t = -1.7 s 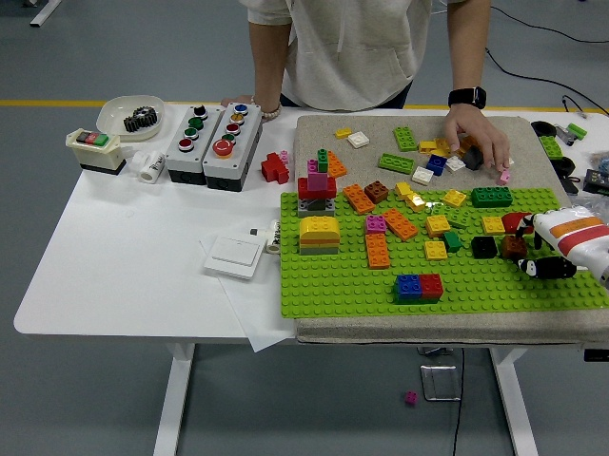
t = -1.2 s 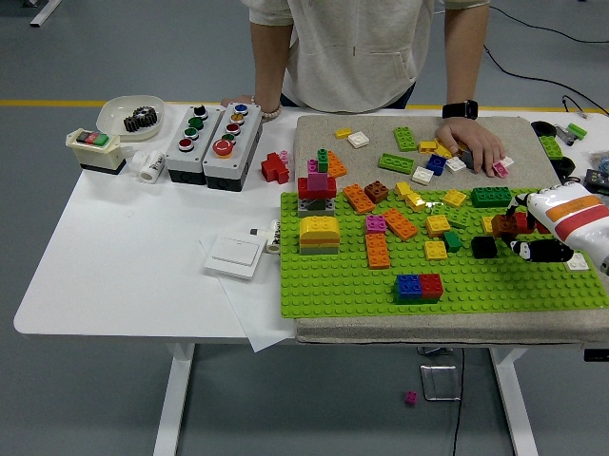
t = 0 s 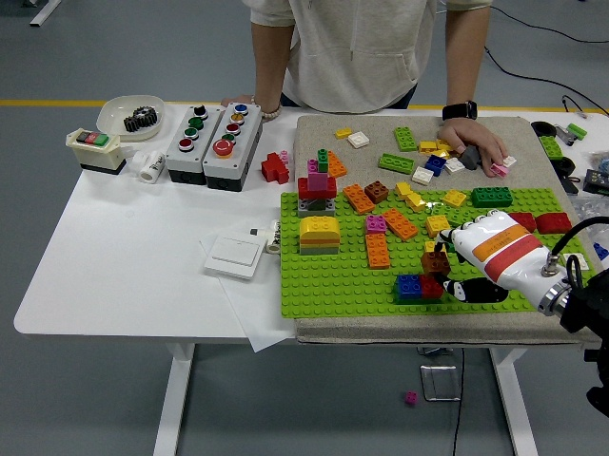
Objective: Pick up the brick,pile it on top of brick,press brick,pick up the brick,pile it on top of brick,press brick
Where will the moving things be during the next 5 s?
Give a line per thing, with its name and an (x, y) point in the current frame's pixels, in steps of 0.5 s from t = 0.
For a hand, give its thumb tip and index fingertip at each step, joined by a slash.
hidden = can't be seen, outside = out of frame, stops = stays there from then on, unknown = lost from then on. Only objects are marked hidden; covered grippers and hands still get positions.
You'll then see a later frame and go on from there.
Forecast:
brown square brick: (436, 264) (428, 277) (428, 280) (432, 281) stops
small pink brick: (499, 170) (487, 176) stops
white robot hand: (435, 276)/(437, 253) (430, 289)/(429, 263) (428, 290)/(430, 265) (432, 292)/(434, 268) (435, 289)/(439, 266) (433, 291)/(438, 266) (431, 294)/(436, 269) (430, 295)/(435, 270) (431, 294)/(436, 269) (432, 293)/(437, 267) (433, 292)/(436, 264)

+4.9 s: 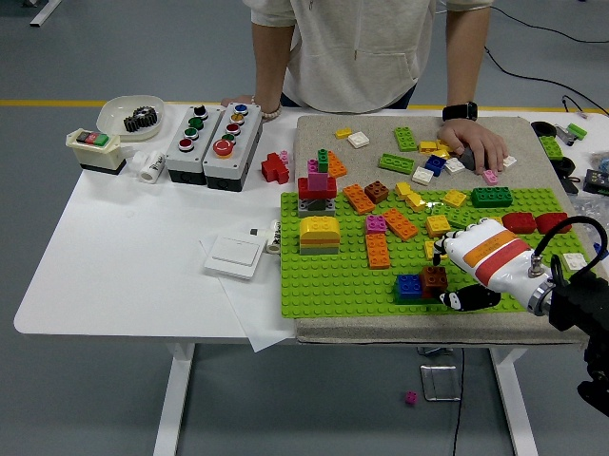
white robot hand: (433, 293)/(436, 264) (433, 292)/(437, 262) (433, 291)/(437, 261) (434, 292)/(437, 261) (433, 291)/(436, 261) (432, 290)/(435, 259) (429, 291)/(432, 258) (431, 285)/(434, 249) (435, 287)/(438, 250) (436, 289)/(438, 258) (438, 293)/(438, 263)
human hand on the right: (460, 153)/(481, 173) (460, 153)/(481, 173) (459, 153)/(483, 172) (458, 153)/(481, 175) (458, 153)/(478, 172) (460, 153)/(480, 161) (458, 152)/(481, 163) (457, 152)/(480, 165) (456, 152)/(480, 165) (457, 151)/(479, 164) (464, 149)/(479, 160)

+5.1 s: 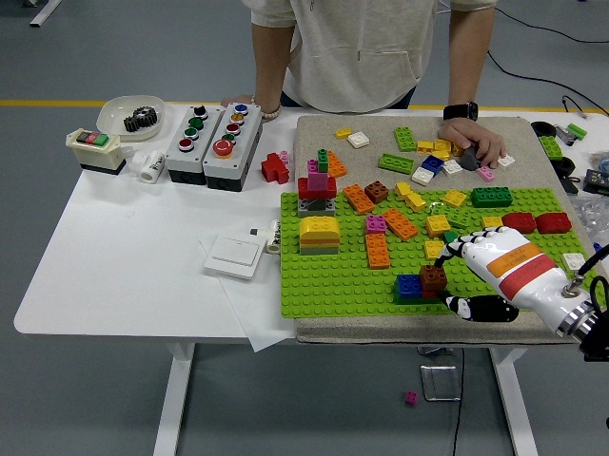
white robot hand: (439, 294)/(438, 264) (432, 295)/(430, 267) (430, 302)/(429, 275) (428, 304)/(429, 279) (427, 307)/(427, 283) (426, 310)/(427, 287) (427, 311)/(430, 290) (429, 307)/(432, 286) (432, 303)/(434, 282) (431, 305)/(433, 283) (431, 295)/(434, 273)
human hand on the right: (465, 148)/(479, 159) (463, 145)/(482, 169) (456, 151)/(479, 158) (457, 153)/(481, 162) (456, 153)/(481, 162) (457, 153)/(481, 162) (457, 153)/(481, 162) (454, 147)/(483, 160) (438, 122)/(474, 140) (361, 63)/(384, 71) (222, 59)/(233, 60)
human hand on the left: (245, 118)/(223, 103) (245, 118)/(223, 103) (245, 118)/(223, 103) (245, 118)/(223, 103) (245, 118)/(223, 103) (245, 118)/(223, 103) (245, 118)/(223, 103) (245, 116)/(223, 103) (235, 94)/(218, 90) (203, 24)/(198, 34) (16, 27)/(10, 36)

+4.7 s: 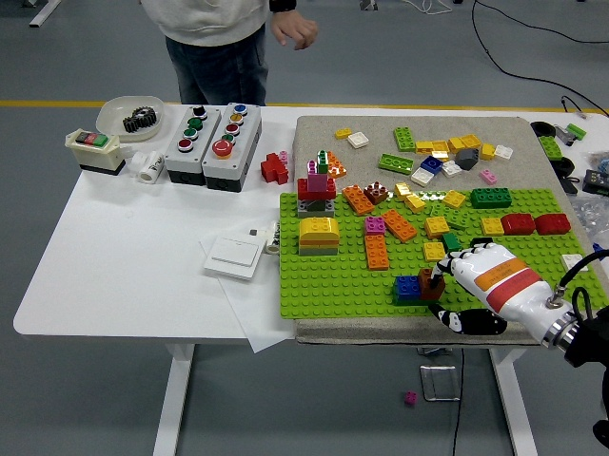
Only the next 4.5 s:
white robot hand: (430, 306)/(433, 284) (431, 287)/(435, 265) (480, 232)/(484, 207) (494, 254)/(496, 212) (485, 263)/(483, 211) (487, 261)/(487, 209) (500, 219)/(521, 181) (554, 205)/(551, 180) (564, 208)/(557, 192) (568, 209)/(562, 196)
human hand on the right: (284, 44)/(298, 48) (182, 68)/(189, 68) outside outside outside outside outside outside outside outside

